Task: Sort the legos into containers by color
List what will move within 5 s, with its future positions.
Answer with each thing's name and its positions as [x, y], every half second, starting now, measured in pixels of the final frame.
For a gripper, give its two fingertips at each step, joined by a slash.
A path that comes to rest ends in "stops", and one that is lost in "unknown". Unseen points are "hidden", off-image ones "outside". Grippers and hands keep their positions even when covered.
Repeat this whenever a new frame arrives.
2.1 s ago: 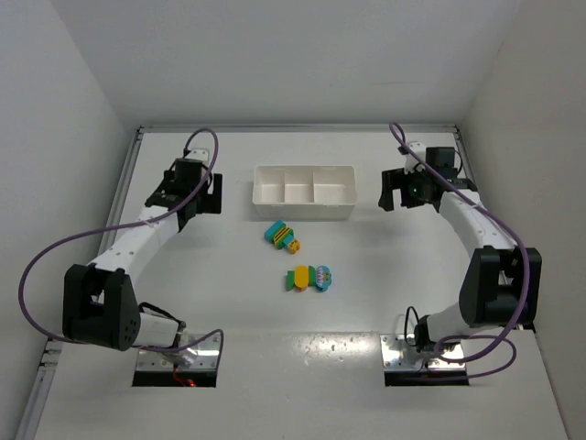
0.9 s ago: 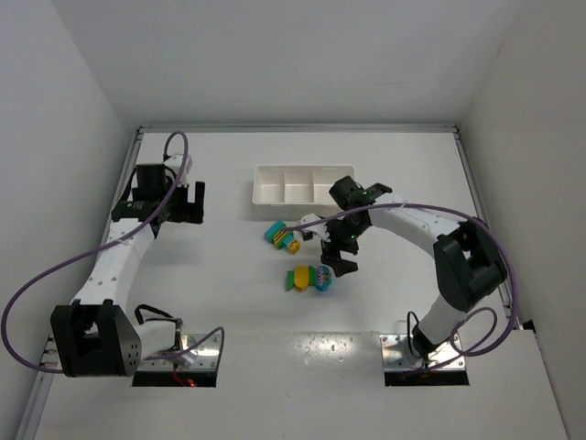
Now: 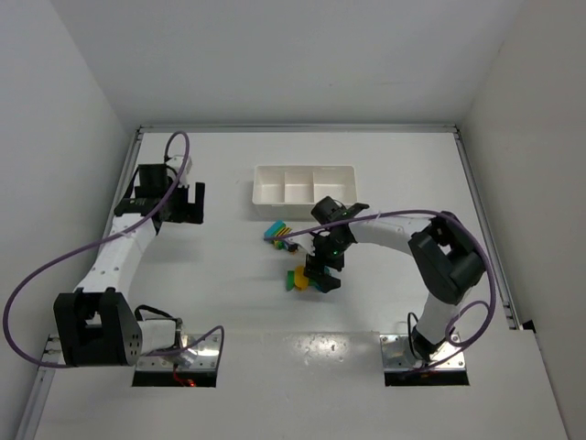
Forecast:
green lego brick: [290, 280] [290, 283] [292, 280] [289, 252] [278, 229] [267, 226] [255, 223] [254, 232] [251, 239] [257, 241] [266, 213]
yellow rounded lego brick: [301, 278] [301, 279] [303, 274] [301, 248] [289, 225] [278, 223] [267, 222] [267, 232] [263, 238] [270, 238] [278, 208]
green lego brick: [312, 276] [312, 276] hidden hidden hidden hidden hidden hidden [326, 270] stops
robot's left gripper: [170, 211]/[202, 215] [172, 212]/[203, 215] [180, 212]/[209, 216] [228, 213]/[247, 219] [254, 225]/[264, 226] [264, 216]/[273, 215] [273, 215]/[277, 216] [270, 223]/[274, 224] [265, 227]/[270, 228] [274, 226]/[277, 229] [282, 198]/[284, 200]
robot's right gripper: [323, 291]/[324, 264] [322, 288]/[323, 263] [325, 288]/[325, 270] [319, 254]/[326, 236] [305, 235]/[315, 218] [286, 229]/[295, 211] [285, 230]/[294, 212] [320, 247]/[330, 230] [331, 275]/[338, 258] [300, 238]/[308, 225] [284, 219]/[287, 216]

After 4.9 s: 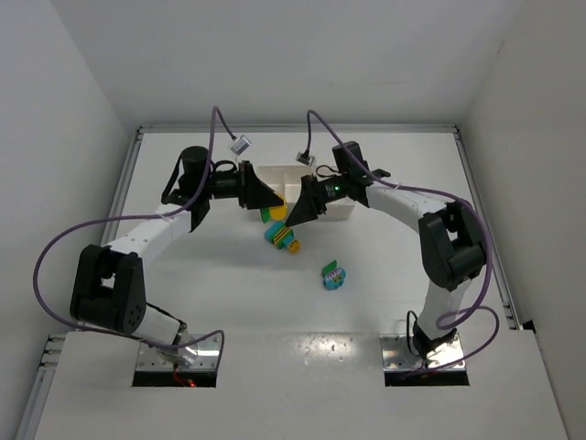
green lego brick: [266, 214] [266, 213] [267, 210] [270, 205] [286, 199] [282, 200] [279, 201] [279, 198] [276, 195] [265, 179] hidden
yellow rounded lego brick: [277, 208] [278, 206] [278, 204] [281, 199] [297, 193] [293, 193] [289, 193] [290, 191] [299, 189] [333, 176] hidden
robot's left gripper: [282, 198]/[284, 201] [283, 198]/[285, 200] [283, 194]/[284, 195] [283, 190]/[284, 192] [257, 185]/[265, 188] [271, 192]/[278, 196] [280, 194]/[285, 199] [286, 198]/[289, 201] [284, 198]/[286, 200] [267, 179]/[273, 181] [261, 185]/[275, 187]
robot's right gripper: [286, 223]/[289, 220] [278, 206]/[279, 204] [278, 208]/[278, 204] [278, 208]/[278, 206] [298, 203]/[298, 202] [292, 205]/[291, 204] [290, 204]/[290, 203] [288, 202]/[288, 202] [294, 201]/[293, 200] [330, 184]/[336, 184] [332, 187]/[348, 184]

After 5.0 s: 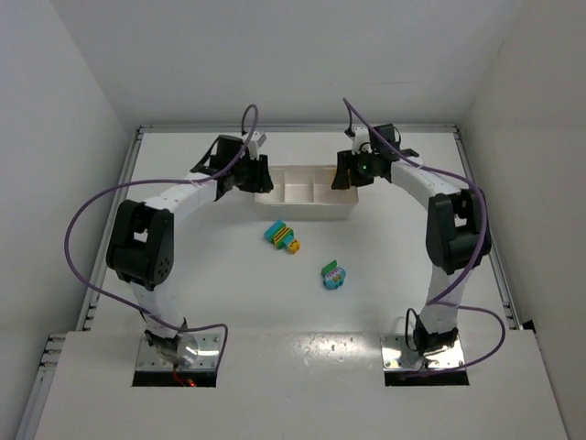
teal rounded printed lego: [334, 278] [334, 278] [334, 278] [335, 279] [335, 280] [335, 280] [335, 282] [327, 263] [345, 236] [350, 228] [352, 224]
robot's left gripper: [263, 184]/[274, 186] [281, 189]/[295, 202] [327, 251]/[315, 273] [334, 264]/[315, 281] [344, 255]/[325, 273] [343, 266]/[322, 281] [341, 273]/[327, 282] [329, 255]/[322, 269] [339, 221]/[340, 238] [341, 218]/[343, 234] [341, 214]/[344, 231]
robot's right gripper: [333, 186]/[346, 184] [338, 201]/[358, 191] [401, 206]/[429, 209] [412, 206]/[439, 214] [409, 207]/[434, 216] [410, 208]/[434, 217] [409, 210]/[433, 220] [385, 218]/[397, 227] [358, 225]/[361, 236] [353, 224]/[358, 233] [353, 222]/[361, 229]

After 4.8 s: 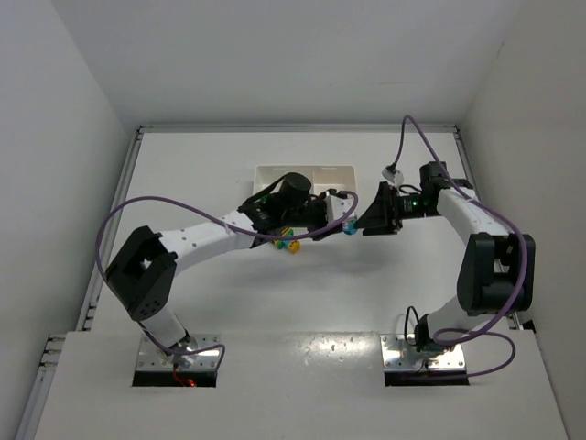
green lego brick: hidden hidden hidden [293, 192] [279, 172] [264, 147] [266, 149] [274, 167] [277, 191] [277, 201] [277, 201]
teal rounded printed lego: [350, 224] [355, 224] [361, 227] [352, 192] [321, 166] [296, 165] [300, 188] [299, 200] stops
robot's left gripper: [340, 212]/[343, 230] [346, 214]/[348, 231] [348, 215]/[351, 232] [309, 208]/[316, 224] [269, 157]/[281, 169] [253, 133]/[265, 142] [258, 137]/[268, 147] [270, 157]/[278, 167] [274, 168]/[287, 187] [246, 126]/[273, 141] [205, 126]/[242, 138]
robot's right gripper: [354, 226]/[362, 233] [350, 220]/[355, 226] [353, 224]/[355, 227] [357, 194]/[360, 193] [317, 167]/[321, 164] [290, 167]/[295, 163] [295, 186]/[302, 178] [295, 186]/[309, 170] [311, 179]/[327, 163] [309, 226]/[316, 205] [304, 261]/[313, 248]

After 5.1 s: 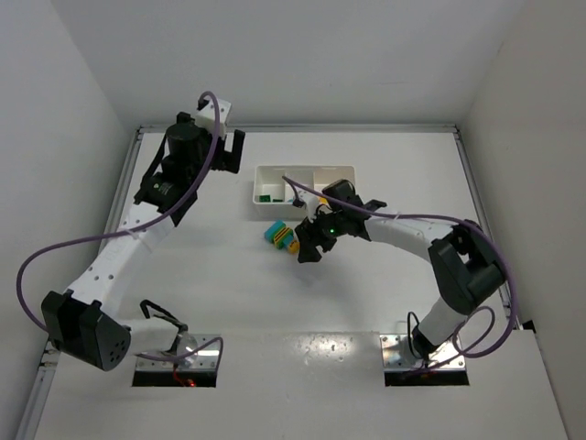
long teal lego brick: [274, 230] [274, 230] [273, 233] [290, 227] [286, 221] [275, 219] [273, 220] [269, 222] [262, 226] [247, 210] [252, 202]
thin green lego brick: [279, 234] [279, 234] [277, 236] [296, 230] [292, 225] [284, 224] [281, 223] [276, 225] [269, 229] [253, 211] [258, 203]
yellow black-striped lego brick: [283, 236] [283, 236] [281, 238] [301, 232] [297, 229] [288, 226] [286, 226] [281, 228] [274, 230] [257, 211] [262, 203]
small teal lego brick: [288, 241] hidden hidden hidden hidden hidden [294, 229] [289, 232] [281, 234] [264, 212] [268, 204]
small yellow lego brick: [294, 247] [294, 247] hidden hidden hidden hidden hidden hidden [319, 225] [323, 168] [331, 185]
robot's left gripper: [201, 134]/[237, 146] [183, 154]/[219, 164] [180, 158]/[215, 167] [240, 201]/[260, 212] [271, 214]/[283, 220] [277, 218]/[283, 220] [273, 218]/[277, 220] [270, 219]/[274, 222] [263, 225]/[268, 228] [240, 207]/[248, 210] [245, 197]/[253, 200]
robot's right gripper: [299, 259]/[310, 245] [287, 255]/[301, 239] [290, 250]/[296, 244] [316, 249]/[320, 239] [308, 240]/[312, 229] [297, 236]/[301, 226] [318, 243]/[323, 233] [329, 276]/[332, 268] [316, 234]/[318, 233] [319, 155]/[326, 153] [324, 182]/[335, 179]

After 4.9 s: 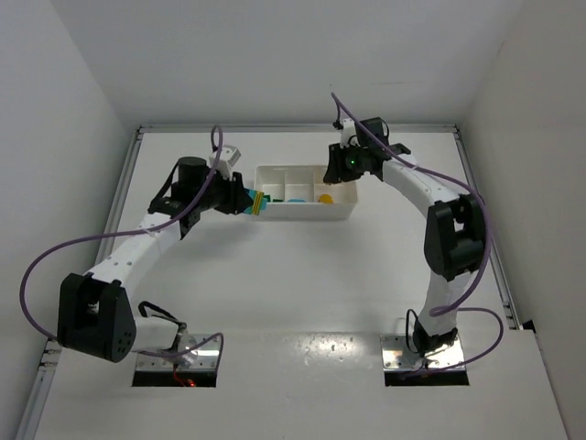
long teal lego brick: [249, 202] [268, 202] [276, 204] [281, 205] [268, 190] [257, 176] [272, 170] [295, 162] [300, 175] [298, 188] [297, 196]
thin green lego brick: [255, 203] [275, 203] [283, 207] [288, 210] [290, 214] [294, 218] [318, 206] [335, 193] [338, 185] [330, 191] [316, 200]
yellow black-striped lego brick: [258, 203] [280, 205] [288, 209] [293, 213] [295, 217] [300, 221] [322, 209] [338, 196] [342, 188] [334, 194] [321, 203]
small teal lego brick: [264, 203] [288, 207] [297, 213] [301, 218] [304, 223] [310, 227] [331, 216] [345, 205] [349, 197] [341, 203] [329, 211]
small yellow lego brick: [329, 181] [342, 200] hidden hidden hidden hidden hidden hidden [341, 202] hidden hidden
robot's left gripper: [244, 197]/[252, 200] [267, 198]/[272, 202] [283, 199]/[284, 202] [284, 203]/[284, 206] [283, 202]/[283, 205] [258, 171]/[262, 174] [266, 168]/[274, 171] [294, 157]/[302, 160] [296, 171]/[304, 175] [303, 173]/[310, 182] [303, 185]/[302, 194]
robot's right gripper: [326, 180]/[334, 178] [310, 190]/[321, 187] [309, 212]/[307, 205] [303, 216]/[301, 208] [300, 213]/[299, 210] [309, 223]/[309, 220] [328, 212]/[331, 209] [346, 199]/[350, 197] [348, 191]/[353, 189] [342, 197]/[345, 195] [329, 206]/[330, 201]

